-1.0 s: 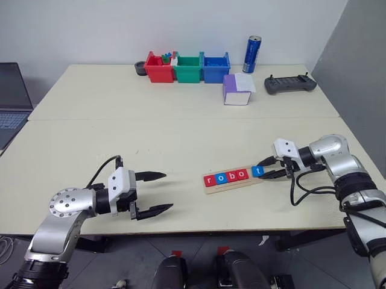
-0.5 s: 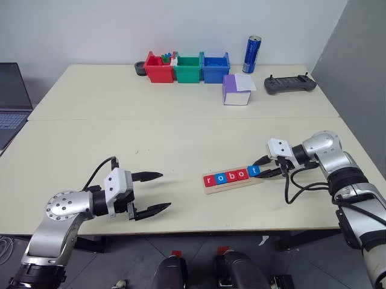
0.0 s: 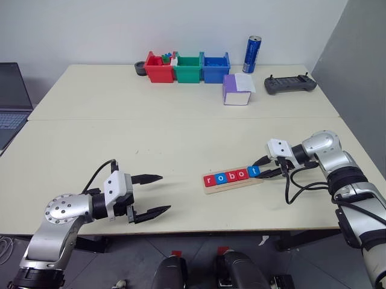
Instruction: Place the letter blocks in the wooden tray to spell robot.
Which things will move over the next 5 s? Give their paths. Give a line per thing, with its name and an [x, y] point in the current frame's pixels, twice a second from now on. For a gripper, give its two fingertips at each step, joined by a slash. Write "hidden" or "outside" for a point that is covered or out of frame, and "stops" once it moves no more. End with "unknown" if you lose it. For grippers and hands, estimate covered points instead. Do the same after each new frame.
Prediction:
red letter r block: [210, 181] [210, 181] [210, 181] [210, 181] [210, 181] [210, 181] [210, 181] [210, 181] [210, 181] [209, 179] [207, 172]
left gripper: [163, 178]/[171, 206] [160, 178]/[168, 206] [158, 177]/[166, 205] [158, 176]/[166, 204] [159, 176]/[166, 204] [159, 176]/[166, 205] [160, 175]/[167, 204] [160, 177]/[168, 205] [158, 178]/[166, 207] [155, 177]/[163, 206] [155, 176]/[164, 204]
right gripper: [252, 166]/[255, 177] [250, 166]/[254, 178] [252, 155]/[258, 177] [253, 154]/[256, 171] [250, 161]/[252, 169] [247, 167]/[247, 168] [256, 161]/[258, 176] [249, 164]/[253, 187] [244, 165]/[249, 188] [242, 164]/[246, 187] [242, 163]/[243, 183]

